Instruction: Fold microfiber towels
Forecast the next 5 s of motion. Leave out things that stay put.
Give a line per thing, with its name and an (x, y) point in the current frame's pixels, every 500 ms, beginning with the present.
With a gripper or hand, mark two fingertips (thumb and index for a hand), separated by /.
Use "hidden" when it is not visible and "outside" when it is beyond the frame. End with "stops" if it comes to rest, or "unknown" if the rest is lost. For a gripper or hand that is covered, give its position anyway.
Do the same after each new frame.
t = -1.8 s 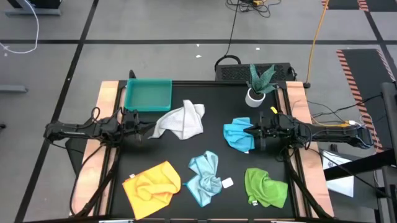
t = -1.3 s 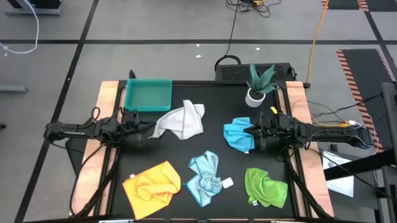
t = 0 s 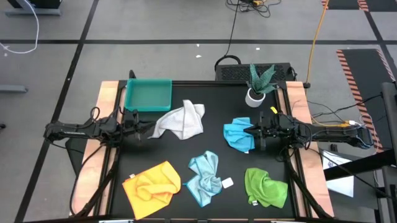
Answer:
robot's left gripper: (157, 123)/(157, 124) (156, 121)/(156, 122) (155, 117)/(155, 117) (154, 116)/(154, 116) (149, 107)/(149, 108) (156, 101)/(156, 102) (155, 99)/(156, 99) (154, 96)/(155, 98) (157, 103)/(162, 110) (152, 123)/(157, 129) (153, 132)/(158, 135)
robot's right gripper: (244, 132)/(244, 132) (243, 129)/(243, 129) (252, 121)/(252, 121) (254, 120)/(253, 118) (229, 116)/(228, 111) (232, 116)/(235, 113) (231, 113)/(233, 109) stops

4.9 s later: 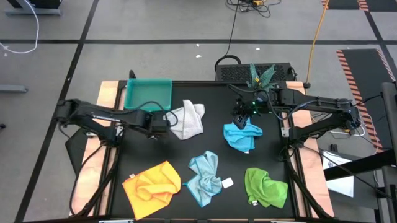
robot's left gripper: (153, 130)/(159, 134) (155, 132)/(160, 136) (156, 129)/(162, 132) (154, 132)/(160, 134) (154, 134)/(160, 136) (152, 133)/(158, 136) (150, 135)/(156, 138) (150, 135)/(154, 139) (148, 136)/(151, 141) (148, 132)/(151, 137) (150, 134)/(153, 139)

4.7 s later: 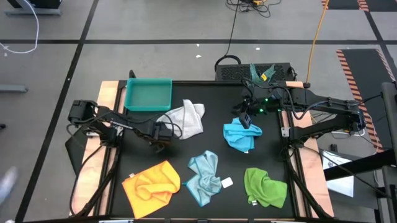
white microfiber towel: (181, 121) (181, 121) (181, 121) (182, 121) (170, 115) (165, 105) (168, 104) (165, 106) (166, 107) (167, 108) (169, 108)
hand on the right: outside (58, 101)/(60, 107) (115, 41)/(117, 48) outside outside (323, 5)/(318, 10) (367, 9)/(362, 14) outside outside outside outside
robot's left gripper: (151, 133)/(154, 138) (151, 136)/(153, 139) (157, 136)/(157, 136) (161, 117)/(161, 117) (160, 88)/(160, 88) (153, 75)/(153, 75) (152, 75)/(152, 75) (153, 78)/(153, 78) (153, 78)/(153, 78) (155, 80)/(155, 80) (157, 80)/(157, 80)
robot's right gripper: (231, 112)/(233, 108) (231, 112)/(233, 108) (232, 110)/(232, 109) (232, 110)/(232, 110) (229, 108)/(229, 108) (213, 111)/(214, 105) (204, 116)/(206, 109) (197, 113)/(197, 105) (190, 108)/(189, 100) (189, 107)/(189, 99) (189, 110)/(188, 103)

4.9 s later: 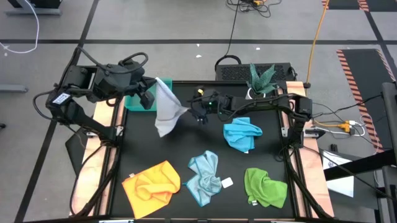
white microfiber towel: (168, 108) (172, 108) (171, 110) (171, 110) (171, 111) (171, 112) (172, 113) (172, 115) (173, 117) stops
bright blue microfiber towel: (241, 134) (241, 134) (243, 135) (253, 139) (261, 142) stops
pale blue microfiber towel: (205, 178) (205, 178) (205, 178) (205, 178) (205, 178) (204, 179) (205, 184) (210, 192) (215, 195) stops
robot's left gripper: (157, 80)/(157, 80) (157, 80)/(157, 80) (158, 83)/(158, 83) (158, 83)/(158, 83) (158, 84)/(158, 84) (158, 84)/(158, 84) (159, 86)/(159, 86) (160, 88)/(160, 88) (160, 91)/(160, 91) stops
robot's right gripper: (188, 109)/(187, 102) (205, 110)/(205, 106) (221, 123)/(221, 123) (234, 135)/(234, 135) (237, 137)/(237, 137) (210, 153)/(210, 153) (202, 161)/(202, 161) (216, 179)/(216, 179) (210, 143)/(210, 143) (203, 119)/(204, 112) (196, 120)/(196, 113)

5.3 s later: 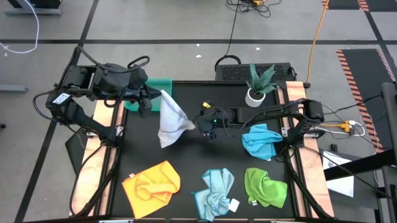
white microfiber towel: (173, 120) (173, 120) (174, 121) (174, 122) (202, 114) (222, 107) (201, 100) (200, 80) (207, 93) (209, 110) (210, 125)
robot's left gripper: (162, 93)/(162, 93) (162, 93)/(162, 93) (163, 96)/(163, 96) (164, 95)/(164, 95) (170, 87)/(170, 87) (176, 78)/(176, 78) (163, 71)/(163, 71) (155, 57)/(155, 57) (167, 80)/(167, 80) (168, 116)/(168, 116) (165, 139)/(165, 139)
robot's right gripper: (196, 124)/(195, 118) (195, 132)/(193, 125) (196, 128)/(194, 123) (196, 124)/(196, 124) (225, 96)/(225, 96) (242, 103)/(242, 103) (240, 85)/(240, 85) (239, 63)/(239, 63) (246, 88)/(246, 88) (246, 123)/(246, 123) (240, 142)/(240, 142)

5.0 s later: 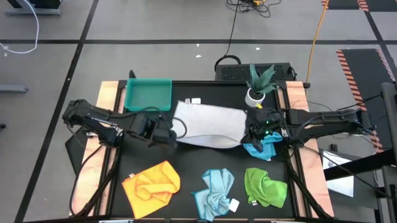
white microfiber towel: (210, 125) (208, 134) (208, 136) (208, 142) (208, 145) stops
robot's left gripper: (165, 139)/(165, 139) (170, 153)/(170, 153) (168, 152)/(168, 152) (168, 162)/(169, 163) (169, 148)/(171, 151) (177, 131)/(179, 133) (178, 129)/(179, 132) (176, 126)/(178, 128) (174, 125)/(176, 128) (165, 132)/(168, 135) (164, 136)/(167, 139)
robot's right gripper: (240, 142)/(240, 142) (242, 153)/(242, 153) (245, 155)/(245, 155) (248, 167)/(248, 165) (244, 164)/(245, 159) (231, 143)/(232, 141) (234, 132)/(234, 132) (233, 128)/(233, 128) (239, 134)/(239, 134) (250, 160)/(250, 160) (250, 173)/(251, 172)

